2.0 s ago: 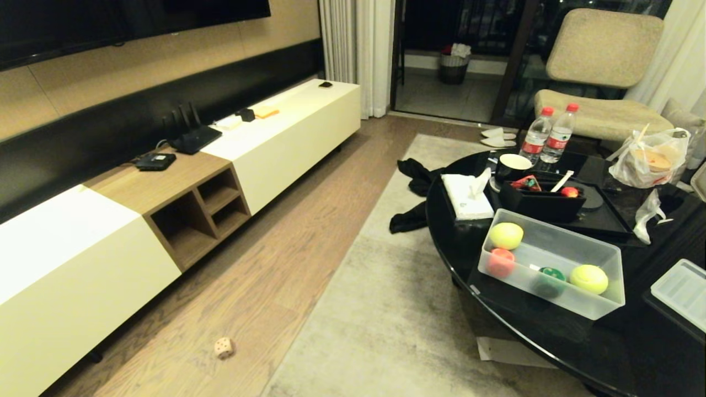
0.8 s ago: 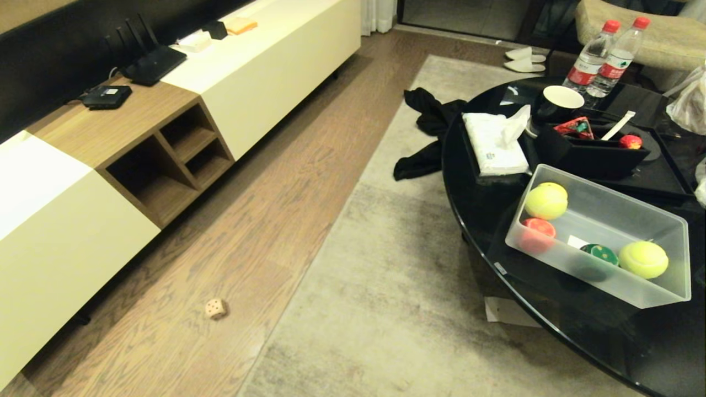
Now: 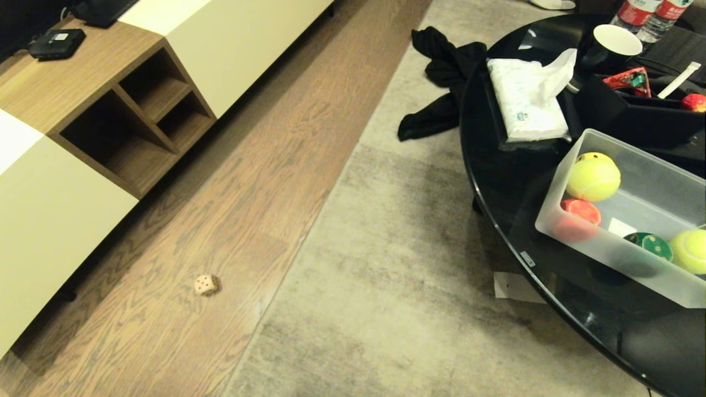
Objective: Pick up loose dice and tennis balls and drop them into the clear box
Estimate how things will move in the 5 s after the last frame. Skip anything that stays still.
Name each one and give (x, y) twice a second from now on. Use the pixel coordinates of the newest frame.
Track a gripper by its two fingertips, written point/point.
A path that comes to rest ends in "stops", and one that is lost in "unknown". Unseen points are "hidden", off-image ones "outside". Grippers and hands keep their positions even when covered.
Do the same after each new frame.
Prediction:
wooden die with black dots: (206, 285) (199, 270) (194, 263) (191, 259) (187, 255) (177, 243) (167, 234) stops

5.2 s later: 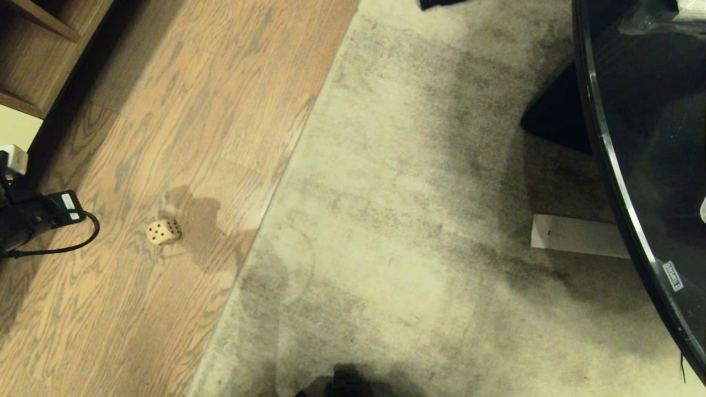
wooden die with black dots: (164, 232) (164, 232) (164, 232) (164, 232) (164, 232) (162, 232) (154, 226) (138, 209) (121, 192) (79, 198) (30, 240)
left gripper: (76, 205)/(53, 195) (110, 223)/(81, 214) (147, 204)/(113, 203) (161, 215)/(127, 214) (174, 226)/(141, 225) (173, 233)/(149, 228) (166, 231)/(147, 223) (152, 214)/(131, 206) (137, 198)/(115, 190) (98, 205)/(73, 195) (57, 225)/(30, 213)

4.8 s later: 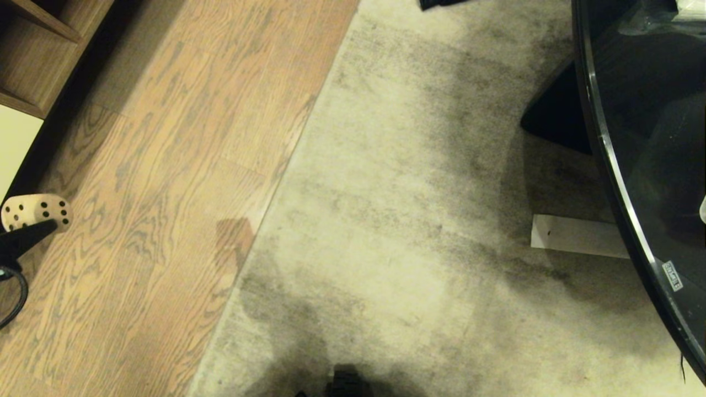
wooden die with black dots: (35, 216) (23, 276) (10, 337) (0, 386) (0, 394) stops

